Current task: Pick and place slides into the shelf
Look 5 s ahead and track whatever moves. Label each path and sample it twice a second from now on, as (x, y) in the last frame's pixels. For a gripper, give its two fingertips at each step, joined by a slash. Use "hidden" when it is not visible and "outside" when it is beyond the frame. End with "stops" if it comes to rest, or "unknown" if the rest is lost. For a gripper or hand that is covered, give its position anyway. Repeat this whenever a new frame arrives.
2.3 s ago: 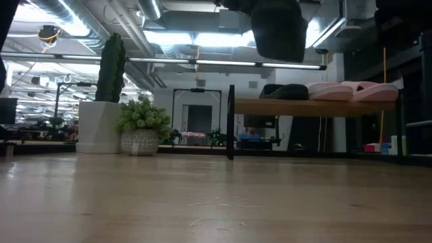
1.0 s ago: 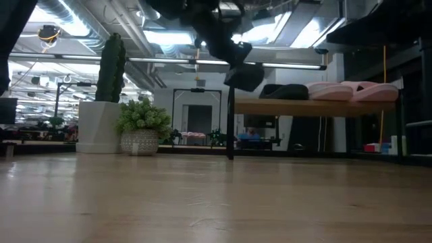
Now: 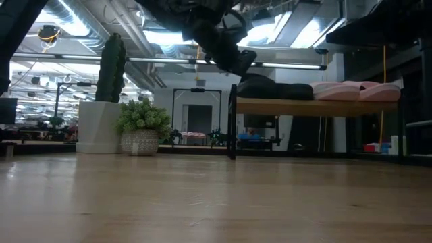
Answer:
robot's left gripper: (244, 74)/(244, 74) (243, 79)/(244, 79) (242, 80)/(244, 81) (241, 72)/(246, 73) (248, 40)/(250, 41) (231, 22)/(231, 22) (219, 24)/(219, 24) (180, 22)/(180, 22) (131, 25)/(131, 25) (120, 51)/(120, 51) (118, 63)/(118, 63)
robot's right gripper: (328, 38)/(328, 38) (328, 39)/(328, 39) (328, 39)/(328, 39) (328, 40)/(328, 40) (328, 34)/(327, 34) outside outside outside outside (371, 3)/(371, 3) (372, 27)/(372, 27)

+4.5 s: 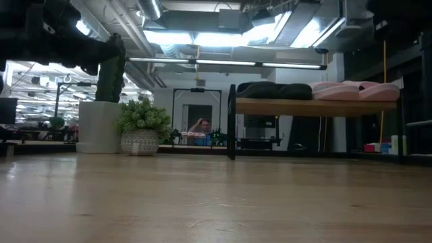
robot's left gripper: (120, 51)/(120, 51) (118, 63)/(118, 63) stops
robot's right gripper: (371, 3)/(371, 3) (372, 27)/(372, 27) (376, 31)/(375, 31) (375, 41)/(375, 41) (389, 31)/(389, 32) (362, 42)/(362, 42) (372, 35)/(369, 36) (372, 35)/(369, 36) (371, 35)/(368, 37) (364, 39)/(361, 40) (364, 39)/(361, 40)

